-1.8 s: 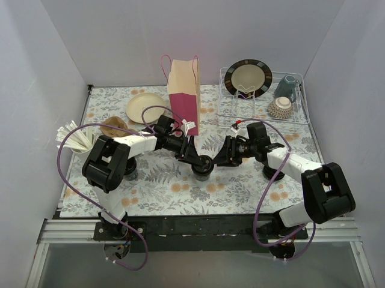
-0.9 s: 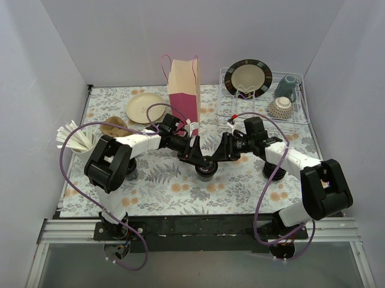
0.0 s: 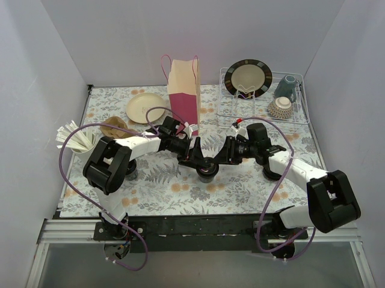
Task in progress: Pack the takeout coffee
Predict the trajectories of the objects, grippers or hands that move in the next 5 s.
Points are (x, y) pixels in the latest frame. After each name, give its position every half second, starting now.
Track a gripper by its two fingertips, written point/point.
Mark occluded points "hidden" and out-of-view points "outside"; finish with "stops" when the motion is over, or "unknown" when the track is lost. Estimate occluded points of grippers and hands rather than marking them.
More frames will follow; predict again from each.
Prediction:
robot's right gripper: (213, 161)/(216, 161) (214, 161)/(218, 163) (215, 161)/(218, 163) (216, 161)/(220, 163) (215, 163)/(218, 165) (215, 163)/(218, 165) (214, 161)/(221, 165) (228, 159)/(232, 161) (220, 170)/(223, 171) stops

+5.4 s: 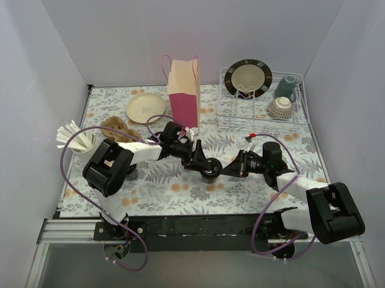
robot's right gripper: (221, 172)/(221, 172) (221, 172)/(221, 172) (221, 170)/(222, 170) (221, 163)/(224, 165) (221, 162)/(222, 163) (221, 158)/(223, 160) (220, 160)/(221, 161) (221, 162)/(221, 163) (220, 163)/(221, 163) (219, 160)/(220, 160) (221, 160)/(225, 162)

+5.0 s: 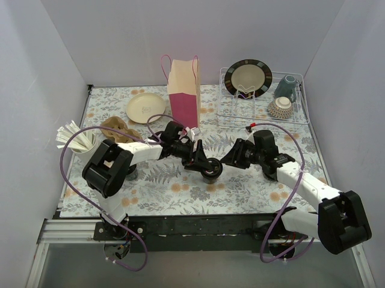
robot's right gripper: (221, 160)/(225, 162) (226, 157)/(228, 157) (226, 162)/(228, 162) (221, 163)/(223, 163) (222, 161)/(227, 161) (225, 168)/(228, 168) (224, 169)/(225, 169) (223, 168)/(224, 168) (226, 163)/(228, 164) (223, 161)/(225, 161) (222, 161)/(224, 161)

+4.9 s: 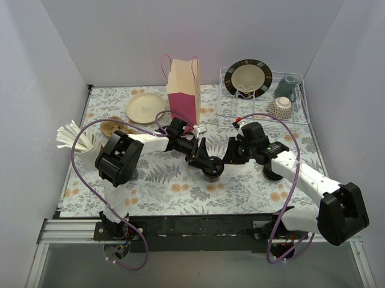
robot's left gripper: (205, 172)/(211, 169) (205, 172)/(211, 169) (205, 171)/(212, 169) (203, 171)/(212, 167) (200, 173)/(212, 168) (198, 173)/(211, 168) (197, 171)/(211, 166) (196, 167)/(210, 163) (189, 159)/(204, 157) (174, 159)/(192, 157) (167, 165)/(185, 161)
robot's right gripper: (222, 161)/(224, 161) (223, 164)/(225, 164) (223, 161)/(226, 161) (223, 159)/(226, 159) (223, 160)/(226, 160) (224, 160)/(227, 160) (224, 162)/(227, 162) (224, 161)/(227, 161) (218, 149)/(224, 148) (199, 157)/(216, 149) (198, 166)/(215, 157)

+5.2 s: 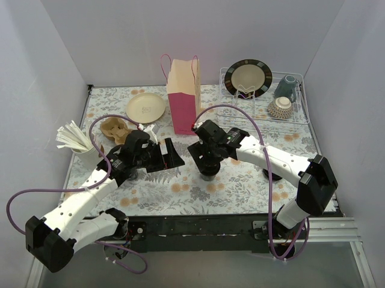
dark lidded coffee cup: (209, 167) (213, 165) (220, 160) (240, 153) (247, 152) (247, 152) (248, 152) (253, 152) (256, 145) (258, 137) (256, 136)
robot's left gripper: (166, 166)/(184, 162) (165, 164)/(183, 160) (163, 163)/(182, 159) (164, 160)/(183, 157) (175, 157)/(193, 156) (178, 156)/(196, 155) (177, 156)/(195, 156) (174, 155)/(193, 154) (166, 152)/(186, 152) (153, 149)/(174, 146) (151, 150)/(173, 147)
robot's right gripper: (200, 167)/(216, 158) (204, 166)/(218, 159) (222, 150)/(236, 147) (227, 144)/(241, 142) (243, 138)/(260, 138) (247, 145)/(261, 146) (250, 144)/(256, 144) (257, 142)/(262, 142) (253, 135)/(258, 133) (256, 132)/(260, 130) (248, 135)/(251, 133)

